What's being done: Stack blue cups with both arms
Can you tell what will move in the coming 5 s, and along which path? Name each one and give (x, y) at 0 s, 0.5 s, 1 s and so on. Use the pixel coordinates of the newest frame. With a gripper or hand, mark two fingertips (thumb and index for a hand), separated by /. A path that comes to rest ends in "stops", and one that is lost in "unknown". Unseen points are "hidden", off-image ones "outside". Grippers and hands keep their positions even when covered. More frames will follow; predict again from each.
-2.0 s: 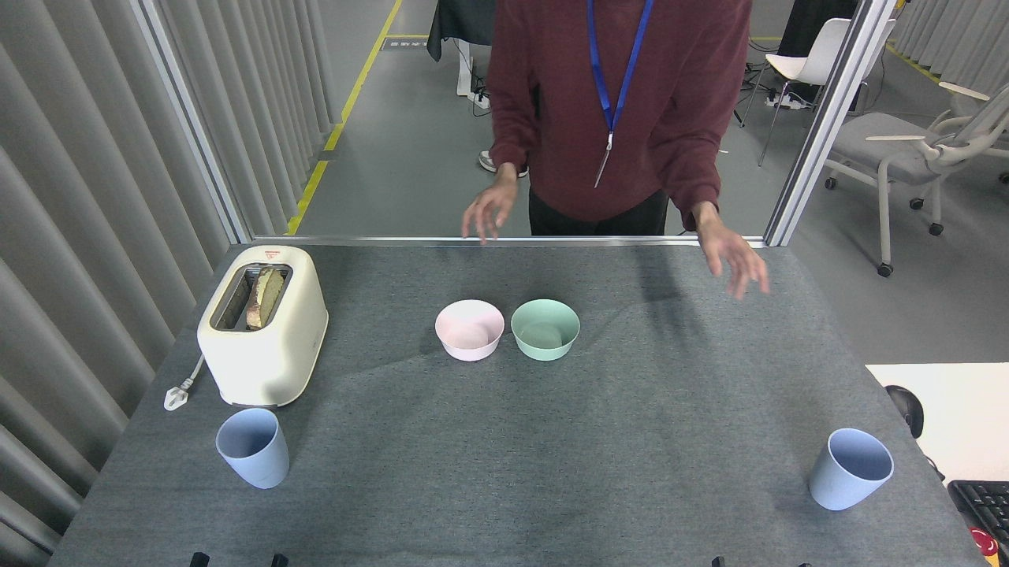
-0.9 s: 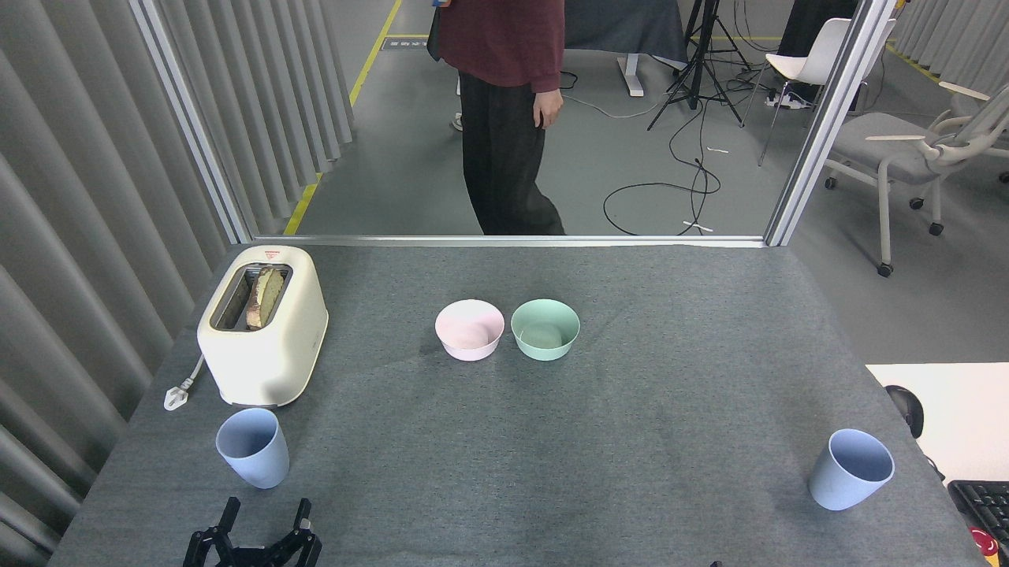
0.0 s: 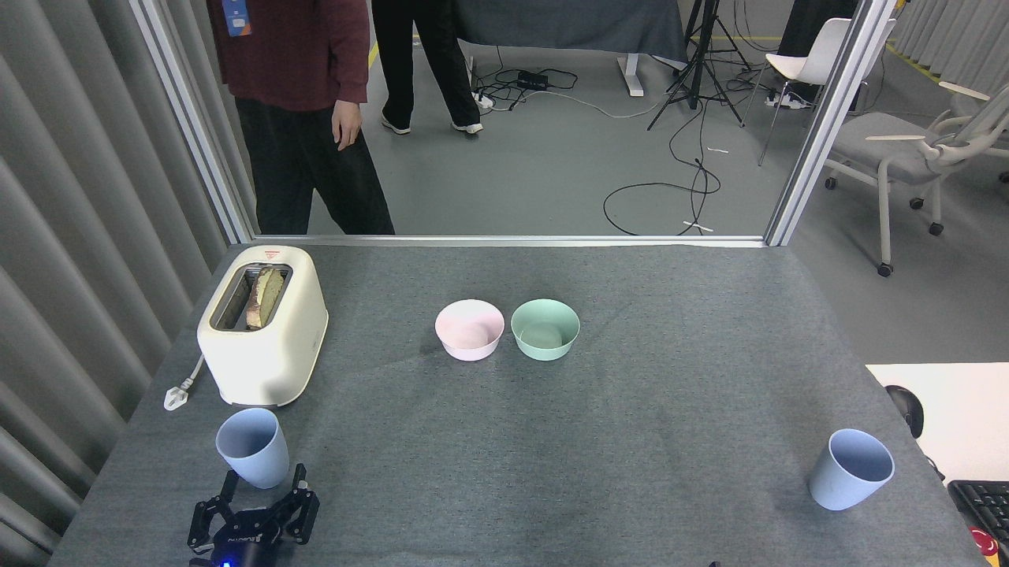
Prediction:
blue cup: (254, 447) (252, 444) (264, 433) (455, 477) (548, 518) (552, 526) stops
hand on the right: (336, 142)/(341, 150) (278, 132)/(283, 137) (256, 212)/(261, 219) (220, 232)/(226, 240) outside (153, 315)/(161, 323) (129, 386)/(139, 393) (107, 428)/(118, 435) outside outside outside
robot's left gripper: (232, 469)/(295, 462) (219, 443)/(282, 434) (257, 414)/(266, 414) (455, 448)/(466, 454) (534, 488)/(584, 540) (526, 501)/(576, 555) (445, 504)/(495, 549) (257, 475)/(317, 485) (198, 480)/(264, 476) stops
robot's right gripper: (800, 565)/(720, 560) outside/(715, 562) outside/(714, 564) outside/(715, 562) outside/(715, 565) (792, 565)/(714, 560) (791, 565)/(712, 560) (792, 564)/(714, 558) (868, 554)/(793, 531) (869, 500)/(797, 481) (871, 488)/(801, 469)

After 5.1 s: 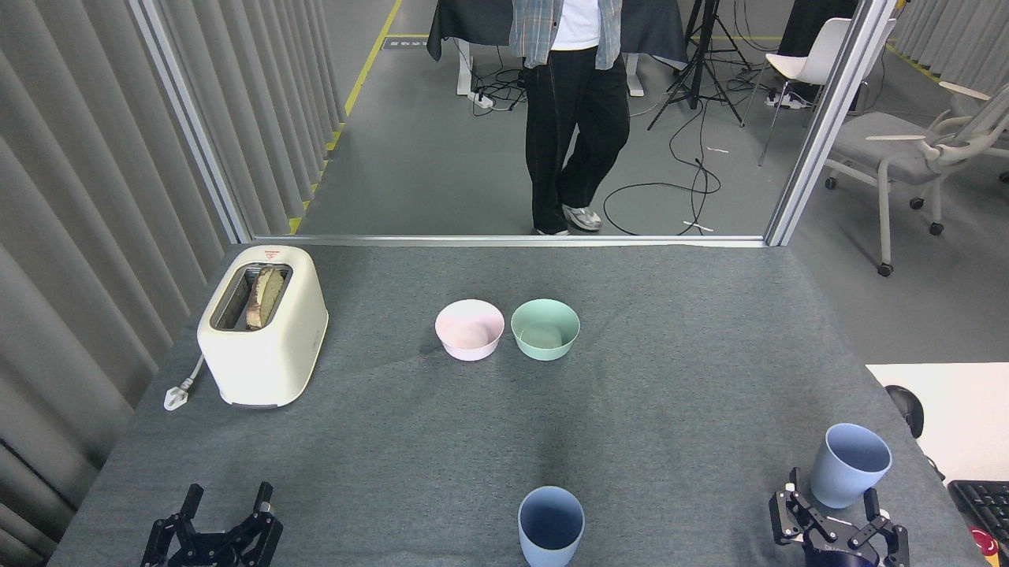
blue cup: (848, 465) (850, 463) (855, 461) (863, 461) (852, 453) (763, 442) (617, 461) (577, 487) (561, 512) (551, 509) (548, 505)
robot's right gripper: (872, 487)/(802, 468) (880, 479)/(810, 461) (892, 472)/(821, 454) (904, 476)/(833, 457) (880, 449)/(853, 442) (783, 415)/(765, 416) (590, 444)/(576, 452) (572, 471)/(547, 485) (601, 458)/(535, 493) (795, 486)/(721, 480) (833, 558)/(754, 547)

